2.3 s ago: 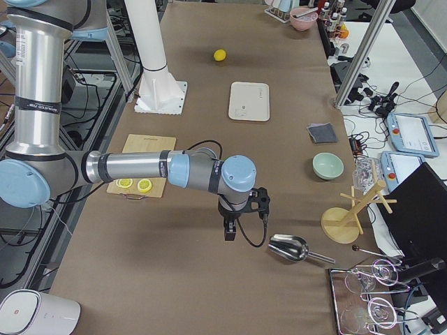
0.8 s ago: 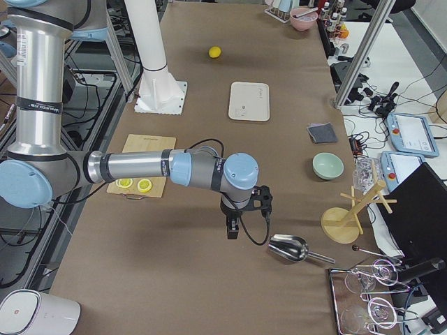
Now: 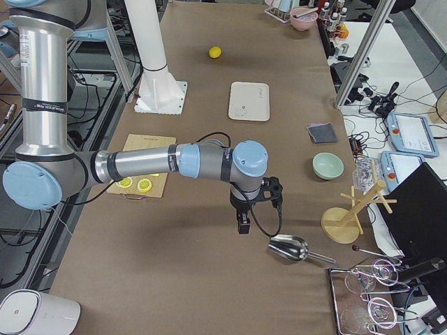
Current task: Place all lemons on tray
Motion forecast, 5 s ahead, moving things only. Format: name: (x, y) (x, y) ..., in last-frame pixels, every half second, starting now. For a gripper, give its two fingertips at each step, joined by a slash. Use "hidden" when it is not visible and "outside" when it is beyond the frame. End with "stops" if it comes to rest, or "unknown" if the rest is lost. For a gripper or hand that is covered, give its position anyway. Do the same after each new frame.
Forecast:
yellow lemon: (215, 52) (215, 52) (215, 52) (215, 52) (215, 52) (215, 52) (216, 50) (217, 48) (221, 48) (229, 52) (238, 57)
robot's left gripper: outside (249, 3)/(251, 6) (239, 23)/(244, 27) (223, 36)/(229, 40) (214, 42)/(221, 47) (210, 46)/(217, 52) (210, 49)/(217, 55) (212, 49)/(218, 53) (215, 45)/(221, 47) (225, 47)/(231, 49) (234, 56)/(240, 58)
robot's right gripper: (239, 204)/(241, 229) (240, 198)/(243, 223) (242, 192)/(244, 217) (251, 178)/(251, 200) (254, 165)/(254, 185) (256, 161)/(256, 181) (257, 159)/(257, 178) (258, 156)/(258, 175) (258, 155)/(258, 173) (248, 149)/(248, 166) (238, 150)/(238, 165)

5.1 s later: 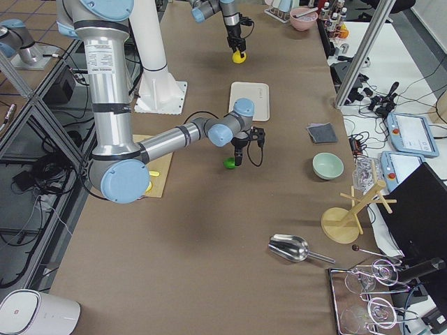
yellow lemon: (239, 57) (241, 60) (243, 63) (245, 66) (248, 70) hidden hidden hidden hidden hidden (248, 87)
green lime: (230, 163) (233, 157) (236, 152) (240, 142) (248, 124) (251, 116) (253, 108) (254, 104) (252, 105) (250, 107) hidden
robot's left gripper: (234, 56)/(241, 58) (238, 58)/(244, 61) (240, 62)/(246, 64) (241, 64)/(247, 67) (245, 74)/(251, 77) (244, 82)/(249, 85) (244, 83)/(249, 87) (251, 72)/(257, 77) (259, 54)/(264, 60) (265, 43)/(268, 48) (269, 27)/(270, 34)
robot's right gripper: (237, 150)/(237, 165) (232, 154)/(232, 168) (232, 156)/(232, 165) (242, 139)/(242, 148) (249, 119)/(249, 128) (253, 109)/(253, 118) (255, 102)/(256, 111) (254, 99)/(255, 107) (251, 103)/(251, 110) (254, 94)/(254, 108) (271, 99)/(272, 115)

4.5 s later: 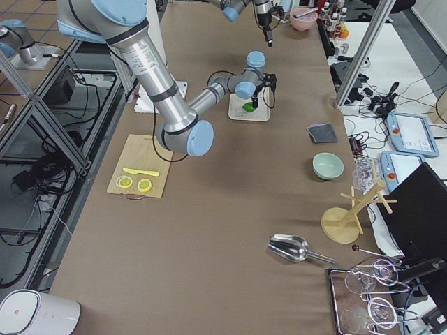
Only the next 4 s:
robot's left gripper: (266, 42)/(268, 48) (269, 27)/(270, 33) (265, 19)/(265, 25) outside/(261, 1) outside outside stops
robot's right gripper: (254, 94)/(255, 108) (271, 100)/(273, 116) (282, 141)/(286, 159) (273, 183)/(279, 204) (250, 215)/(253, 240) (232, 223)/(233, 248) (232, 213)/(230, 238) stops

